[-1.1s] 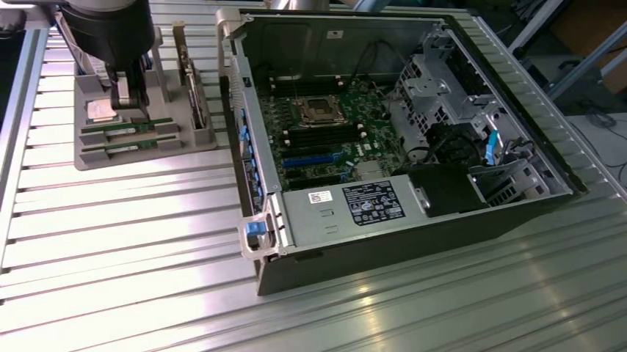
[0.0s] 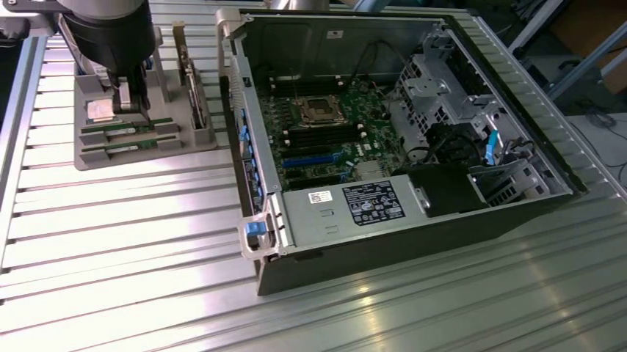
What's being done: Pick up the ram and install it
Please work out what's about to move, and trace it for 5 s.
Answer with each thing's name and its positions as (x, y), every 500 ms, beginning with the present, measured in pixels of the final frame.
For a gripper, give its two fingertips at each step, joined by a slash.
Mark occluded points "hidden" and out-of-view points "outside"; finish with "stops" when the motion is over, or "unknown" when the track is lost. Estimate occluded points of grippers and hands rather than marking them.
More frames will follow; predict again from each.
gripper: (148, 152)/(143, 164) (148, 153)/(143, 165) (149, 155)/(144, 167) (150, 157)/(145, 169) (150, 159)/(145, 171) (150, 160)/(145, 173) (151, 161)/(146, 173) (150, 159)/(146, 171) (146, 162)/(141, 174) (146, 164)/(143, 176) (146, 168)/(143, 179)

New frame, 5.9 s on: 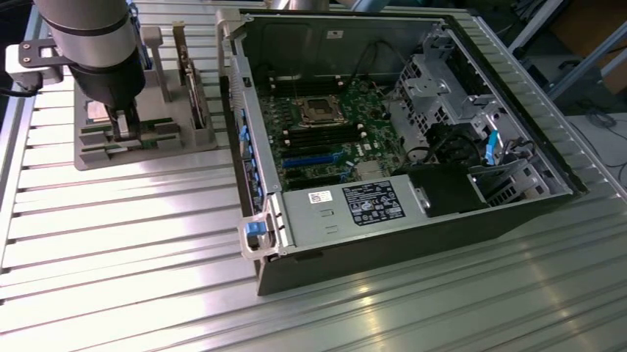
green RAM stick: (129, 146) (129, 146) (129, 145) (129, 145) (129, 145) (129, 144) (128, 143) (127, 139) (126, 137) stops
gripper: (147, 175)/(144, 186) (147, 175)/(144, 187) (147, 177)/(145, 185) (146, 181)/(146, 182) (146, 181)/(146, 182) (146, 180)/(145, 181) (145, 178)/(144, 179) (144, 176)/(143, 177) (142, 173)/(142, 174) stops

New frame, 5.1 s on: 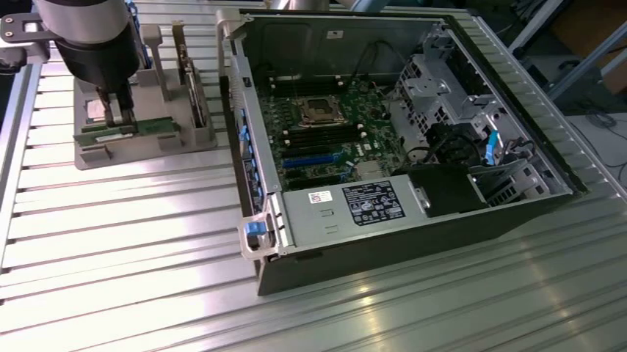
green RAM stick: (124, 133) (123, 131) (122, 129) (122, 127) (120, 124) (118, 122) (116, 119) (115, 115) (112, 110) (109, 103) (106, 97)
gripper: (140, 168)/(140, 169) (139, 166)/(139, 167) (138, 164)/(138, 165) (137, 163)/(137, 164) (136, 160)/(136, 161) (134, 157)/(134, 158) (133, 154)/(133, 155) (132, 151)/(131, 152) (129, 145)/(129, 146) (127, 141)/(127, 142) (125, 136)/(124, 136)

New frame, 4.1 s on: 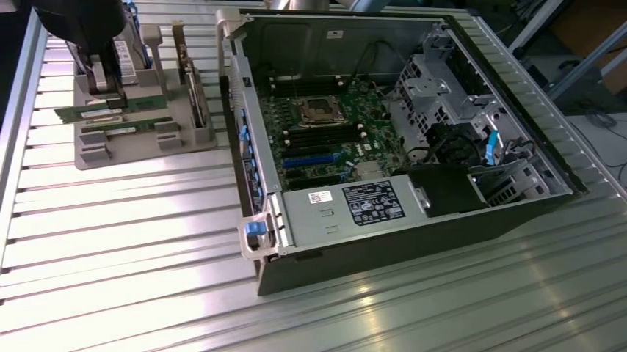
green RAM stick: (112, 109) (109, 102) (106, 96) (103, 89) (98, 80) (93, 70) (87, 61) (86, 54) (89, 51) (92, 49) (97, 47)
gripper: (129, 144)/(128, 145) (127, 141)/(126, 142) (124, 134)/(123, 135) (120, 127)/(120, 128) (117, 119)/(116, 120) (113, 112)/(113, 113) (108, 101)/(108, 102) (103, 90)/(102, 91) (103, 89)/(103, 90) (109, 89)/(108, 90) (115, 89)/(115, 90)

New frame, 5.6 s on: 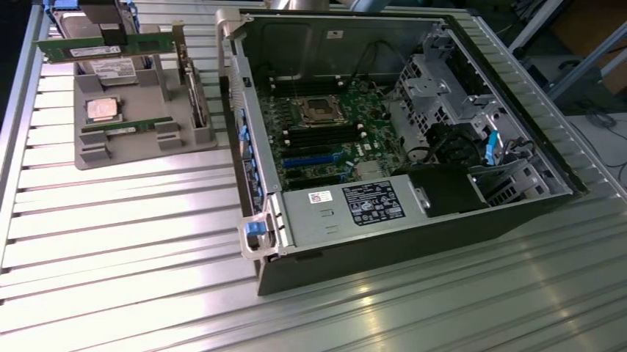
green RAM stick: (107, 47) (114, 48) (120, 48) (127, 47) (133, 47) (138, 47) (143, 47) (149, 48) (155, 48) (161, 48) (167, 48)
gripper: (121, 90)/(121, 91) (126, 90)/(126, 91) (132, 90)/(132, 91) (137, 91)/(136, 91) (141, 91)/(141, 92) (144, 91)/(144, 92) (149, 91)/(148, 92) (153, 91)/(153, 92) (158, 92)/(158, 92) (164, 92)/(164, 93) (167, 92)/(167, 93)

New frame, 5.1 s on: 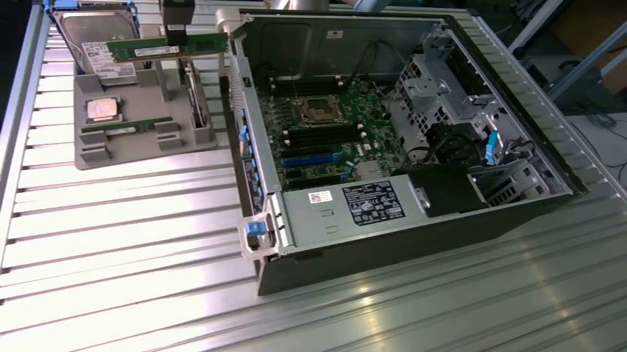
green RAM stick: (168, 48) (178, 48) (187, 48) (195, 48) (203, 48) (210, 48) (217, 47) (224, 47) (230, 47) (234, 47) (238, 47)
gripper: (168, 92)/(168, 93) (176, 92)/(176, 93) (182, 93)/(181, 94) (189, 93)/(189, 94) (196, 93)/(196, 94) (202, 93)/(202, 94) (208, 94)/(208, 95) (215, 94)/(214, 95) (220, 94)/(220, 95) (224, 94)/(224, 95) (227, 94)/(227, 95)

